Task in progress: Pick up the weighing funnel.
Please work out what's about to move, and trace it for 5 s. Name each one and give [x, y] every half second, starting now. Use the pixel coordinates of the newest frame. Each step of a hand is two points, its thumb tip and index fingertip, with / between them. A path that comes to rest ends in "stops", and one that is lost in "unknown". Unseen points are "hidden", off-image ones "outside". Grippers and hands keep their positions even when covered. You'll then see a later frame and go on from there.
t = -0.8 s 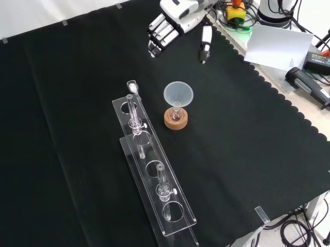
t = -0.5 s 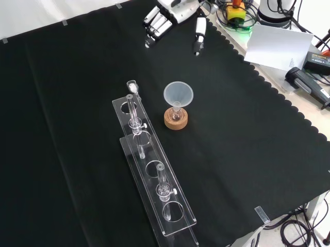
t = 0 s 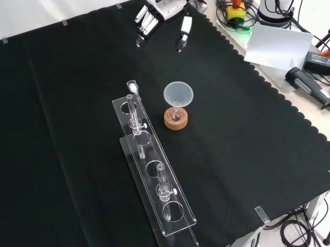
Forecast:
white five-fingered robot hand: [179, 51]/[139, 46] [170, 61]/[133, 58] [161, 71]/[126, 71] [155, 79]/[123, 81] [152, 82]/[121, 85] [148, 83]/[120, 85] [145, 83]/[120, 85] [144, 84]/[120, 85] [143, 84]/[120, 86] [144, 88]/[121, 89] [143, 90]/[121, 90]

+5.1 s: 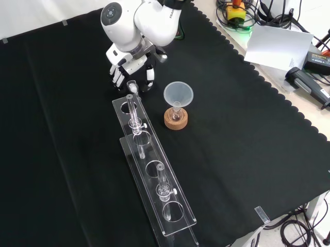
small glass weighing funnel: [134, 89] [134, 89] [134, 89] [134, 88] [135, 88] [135, 87] [134, 87] [133, 81] [135, 73] [142, 62] [146, 55]
white five-fingered robot hand: [143, 90]/[121, 90] [142, 88]/[122, 89] [141, 88]/[126, 89] [140, 88]/[126, 88] [141, 87]/[127, 88] [141, 87]/[127, 88] [141, 87]/[127, 89] [140, 83]/[125, 82] [144, 73]/[127, 73] [150, 62]/[134, 62] [154, 56]/[138, 56]

